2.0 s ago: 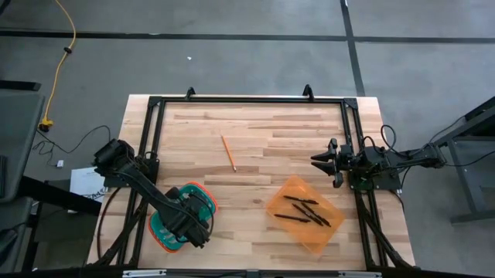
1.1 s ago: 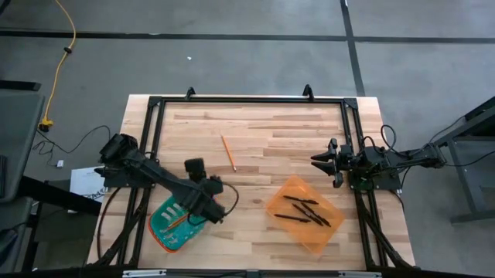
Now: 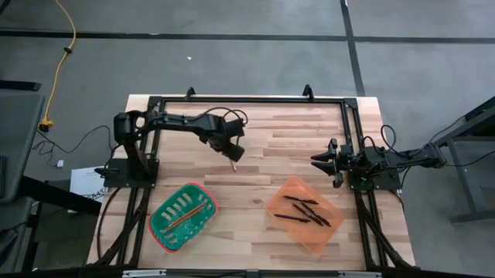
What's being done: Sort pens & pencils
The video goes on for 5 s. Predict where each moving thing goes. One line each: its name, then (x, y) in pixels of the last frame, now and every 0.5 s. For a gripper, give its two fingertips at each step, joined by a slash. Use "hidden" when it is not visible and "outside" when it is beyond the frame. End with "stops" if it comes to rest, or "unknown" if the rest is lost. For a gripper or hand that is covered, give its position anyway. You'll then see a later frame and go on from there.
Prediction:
robot's left gripper: (225, 150)/(228, 152) (226, 154)/(231, 157) (229, 152)/(234, 155) (229, 155)/(234, 157) (230, 151)/(235, 154) (228, 151)/(233, 154) (229, 153)/(230, 154) (231, 151)/(232, 151) (232, 167)/(232, 167) (224, 177)/(224, 177) (215, 197)/(215, 197)

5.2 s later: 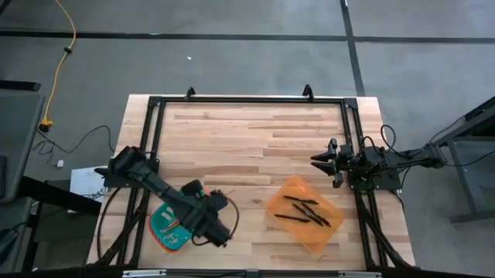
orange pencil: hidden hidden (173, 227) (176, 224) (181, 220) hidden (183, 218) stops
robot's left gripper: (209, 204)/(209, 204) (194, 218)/(194, 218) (176, 222)/(176, 222) (175, 219)/(175, 219) (178, 217)/(181, 220) (191, 211)/(193, 214) (213, 171)/(214, 172) (221, 161)/(221, 161) (239, 168)/(239, 168) (232, 167)/(232, 167) (225, 166)/(225, 166)

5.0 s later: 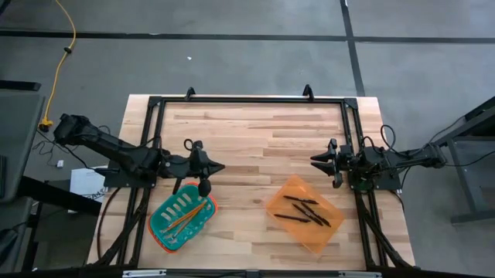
robot's left gripper: (225, 166)/(225, 166) (222, 168)/(222, 168) (207, 155)/(207, 155) (200, 153)/(200, 153) stops

